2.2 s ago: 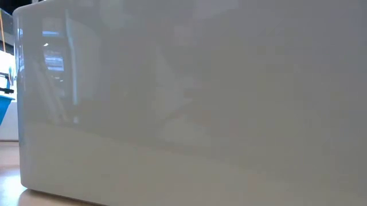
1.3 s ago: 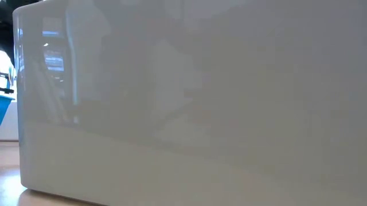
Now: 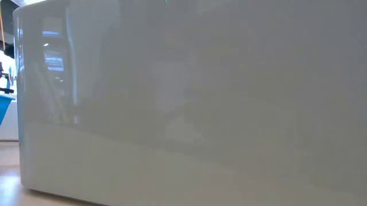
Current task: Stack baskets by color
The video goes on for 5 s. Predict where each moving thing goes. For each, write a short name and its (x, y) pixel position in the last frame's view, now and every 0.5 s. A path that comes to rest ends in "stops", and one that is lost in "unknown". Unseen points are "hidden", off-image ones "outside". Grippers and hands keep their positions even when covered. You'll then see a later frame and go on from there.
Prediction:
white plastic basket: (10, 121) (10, 119) (10, 117) (10, 112) (12, 111) (12, 106) (10, 107) stops

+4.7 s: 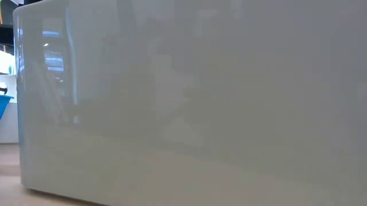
white plastic basket: (10, 109) (10, 110) (10, 110) (10, 107) (12, 96) (10, 81) (8, 74) hidden hidden hidden hidden

